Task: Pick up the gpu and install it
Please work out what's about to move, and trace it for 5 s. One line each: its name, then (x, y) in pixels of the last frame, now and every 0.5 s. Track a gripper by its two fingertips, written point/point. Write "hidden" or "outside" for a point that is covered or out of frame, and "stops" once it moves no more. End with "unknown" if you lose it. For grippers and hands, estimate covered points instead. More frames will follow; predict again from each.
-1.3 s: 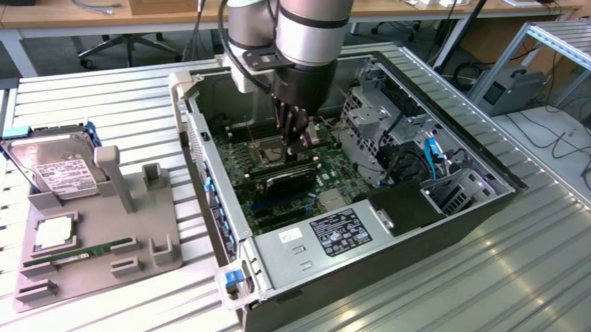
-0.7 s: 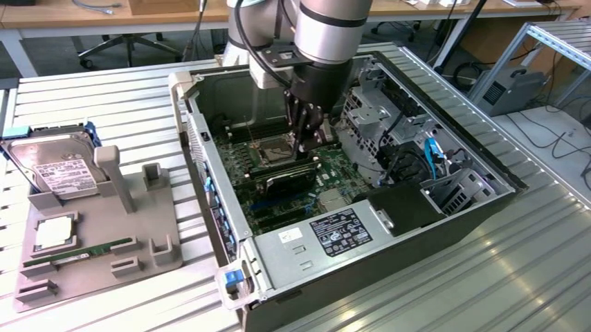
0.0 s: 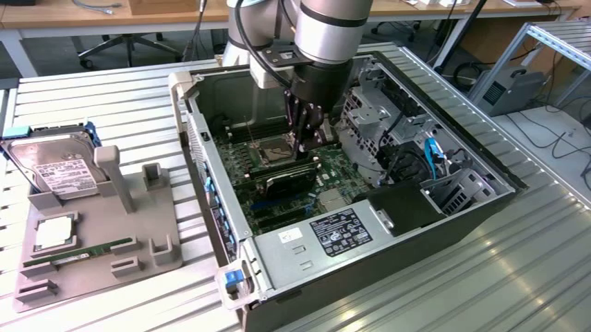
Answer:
gripper: (299, 157)/(299, 157) (297, 157)/(297, 157) (284, 162)/(284, 162) (276, 165)/(276, 165) (271, 167)/(272, 167) (269, 171)/(269, 171) (263, 174)/(263, 175) (261, 176)/(262, 176) stops

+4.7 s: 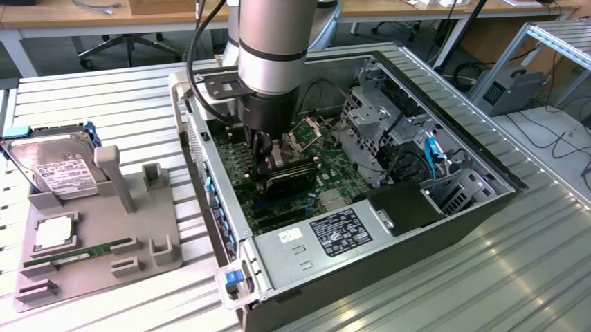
gripper: (259, 178)/(259, 179) (259, 179)/(259, 179) (259, 179)/(259, 179) (259, 180)/(259, 180) (259, 181)/(259, 181) (259, 182)/(259, 182) (259, 180)/(260, 180) (265, 176)/(265, 176) (277, 172)/(277, 173) (288, 169)/(288, 170) (295, 167)/(295, 168)

